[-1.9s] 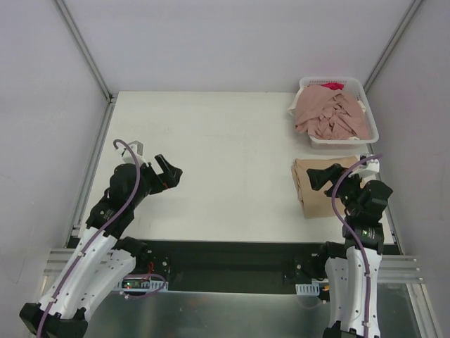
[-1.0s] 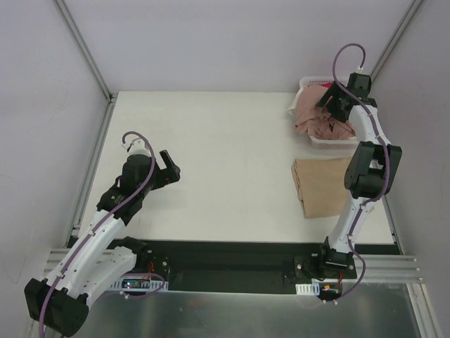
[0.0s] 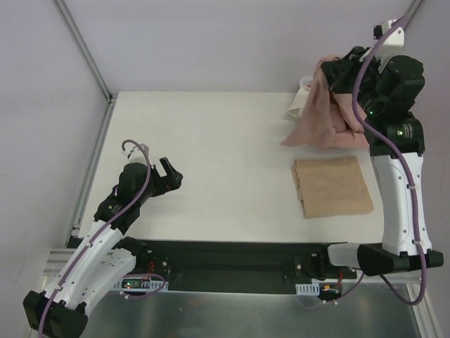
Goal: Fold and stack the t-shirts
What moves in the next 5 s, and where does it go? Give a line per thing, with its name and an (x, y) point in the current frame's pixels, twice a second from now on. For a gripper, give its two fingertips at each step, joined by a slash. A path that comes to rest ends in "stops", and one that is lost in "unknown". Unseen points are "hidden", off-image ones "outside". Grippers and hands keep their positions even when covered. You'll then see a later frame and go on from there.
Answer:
pink printed t-shirt: (330, 116) (224, 137) (206, 174) (240, 161) (241, 161) (241, 161) (241, 161) (241, 161) (241, 160) (230, 163) (214, 173)
robot's left gripper: (158, 180)/(181, 174) (156, 188)/(177, 180) (140, 198)/(162, 184) (145, 203)/(167, 189) (157, 200)/(170, 189) (165, 191)/(171, 186) (169, 187)/(170, 187) (167, 186)/(168, 186) (166, 183)/(166, 183) (162, 172)/(163, 172) (120, 127)/(121, 126)
robot's right gripper: (324, 64)/(325, 64) (236, 50)/(236, 49) (264, 103)/(264, 103) (284, 135)/(306, 139) (264, 176)/(287, 173) (265, 187)/(288, 184) (257, 194)/(280, 189) (250, 192)/(263, 188) (259, 192)/(261, 192) (277, 173)/(277, 173) (348, 109)/(348, 109)

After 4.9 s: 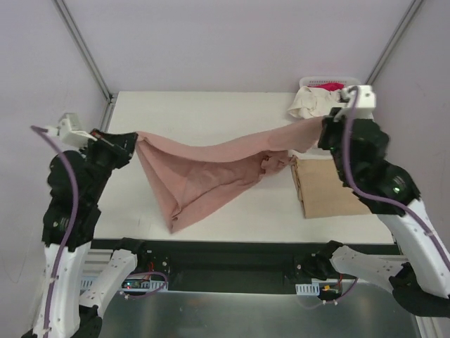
pink printed t-shirt: (213, 169) (219, 189) (223, 200) (220, 180) (221, 176) (221, 174) (221, 174) (221, 174) (217, 182) (215, 185) (215, 186)
robot's left gripper: (134, 132)/(135, 131) (42, 146)/(42, 146) (54, 114)/(55, 114) (138, 107)/(138, 106) (153, 117)/(154, 116) (139, 118)/(158, 111) (133, 126)/(154, 114) (148, 190)/(165, 174) (140, 207)/(155, 188) (133, 214)/(148, 193) (135, 198)/(151, 179)
robot's right gripper: (326, 119)/(326, 119) outside (408, 63)/(408, 63) (288, 85)/(288, 85) (268, 104)/(269, 104) (265, 95)/(277, 93) (251, 113)/(272, 109) (247, 178)/(267, 176) (250, 187)/(270, 188) (251, 189)/(272, 189) (250, 138)/(261, 140)

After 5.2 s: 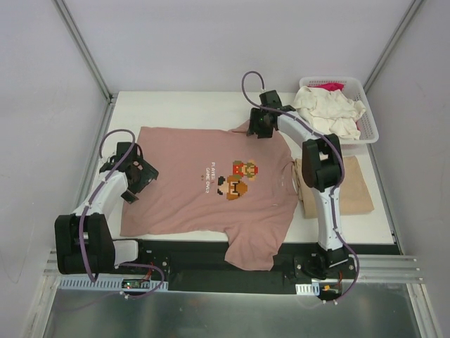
pink printed t-shirt: (215, 186) (215, 186) (215, 185) (215, 185) (215, 184) (215, 184) (215, 183) (216, 170) (215, 162) stops
robot's left gripper: (137, 197)/(154, 178) (138, 196)/(155, 178) (138, 195)/(156, 178) (138, 196)/(156, 179) (140, 194)/(157, 176) (144, 184)/(162, 168) (150, 172)/(168, 158) (152, 156)/(169, 143) (144, 150)/(162, 136) (127, 218)/(143, 199) (130, 216)/(138, 205)
robot's right gripper: (248, 134)/(258, 136) (249, 131)/(255, 133) (249, 125)/(256, 127) (251, 123)/(251, 123) (235, 90)/(250, 99) (248, 113)/(268, 118) (263, 158)/(284, 161) (262, 137)/(281, 141) (256, 122)/(275, 125) (258, 174)/(281, 171) (257, 179)/(280, 174)

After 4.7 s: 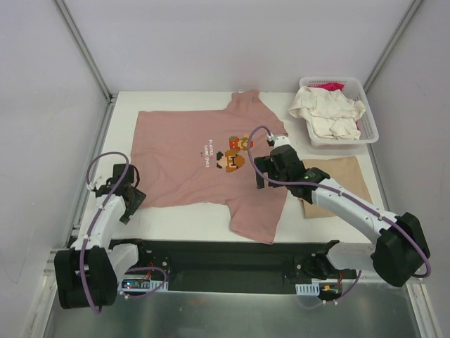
pink printed t-shirt: (214, 162) (214, 162) (214, 163) (214, 163) (215, 164) (215, 168) (215, 170) (216, 164) (215, 156) (214, 153) (214, 151)
robot's left gripper: (127, 217)/(137, 203) (130, 212)/(136, 204) (134, 201)/(135, 201) (136, 203)/(136, 202) (136, 205)/(136, 204) (132, 212)/(133, 211) (132, 213)/(132, 212) (135, 201)/(135, 201) (134, 180)/(134, 180) (135, 169)/(135, 169) (126, 167)/(141, 149)
robot's right gripper: (258, 178)/(280, 174) (251, 186)/(273, 179) (243, 237)/(261, 223) (254, 250)/(269, 237) (267, 241)/(267, 241) (273, 251)/(273, 251) (274, 246)/(274, 246) (274, 200)/(274, 200) (278, 161)/(278, 161) (276, 144)/(276, 144) (261, 139)/(280, 132)

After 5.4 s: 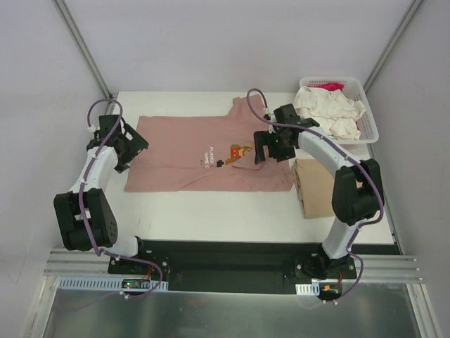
pink printed t-shirt: (214, 151) (214, 151) (214, 151) (214, 151) (214, 151) (213, 153) (211, 163) (212, 182) stops
robot's left gripper: (129, 164)/(146, 147) (141, 170)/(158, 155) (144, 168)/(161, 154) (144, 168)/(161, 153) (146, 168)/(162, 153) (163, 171)/(179, 158) (151, 188)/(169, 173) (138, 194)/(156, 176) (123, 149)/(141, 134) (121, 140)/(134, 132) (127, 149)/(135, 144)
robot's right gripper: (256, 163)/(277, 161) (244, 168)/(261, 170) (249, 164)/(256, 165) (245, 149)/(245, 149) (223, 139)/(241, 139) (247, 168)/(268, 167) (247, 191)/(268, 189) (255, 202)/(278, 197) (255, 134)/(278, 134) (245, 119)/(265, 116) (246, 120)/(264, 120)

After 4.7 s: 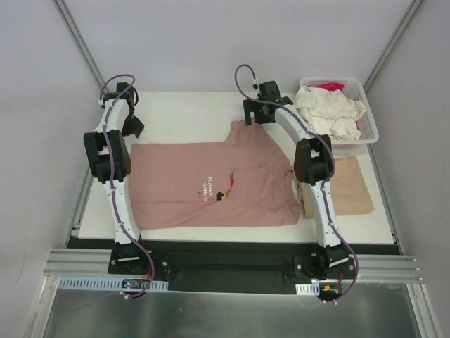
pink printed t-shirt: (212, 182) (212, 182) (212, 182) (212, 182) (213, 190) (213, 196) stops
robot's left gripper: (123, 145)/(135, 137) (130, 149)/(135, 146) (133, 149)/(133, 149) (131, 153)/(131, 152) (131, 169)/(132, 169) (126, 177)/(127, 176) (123, 180)/(123, 180) (118, 204)/(136, 185) (132, 199)/(150, 181) (134, 204)/(152, 187) (134, 203)/(152, 185)
robot's right gripper: (247, 124)/(265, 121) (245, 122)/(263, 122) (254, 126)/(254, 126) (250, 123)/(250, 123) (256, 146)/(256, 146) (269, 160)/(269, 160) (273, 172)/(273, 172) (270, 210)/(291, 205) (253, 176)/(273, 172) (253, 174)/(260, 172) (253, 175)/(258, 174)

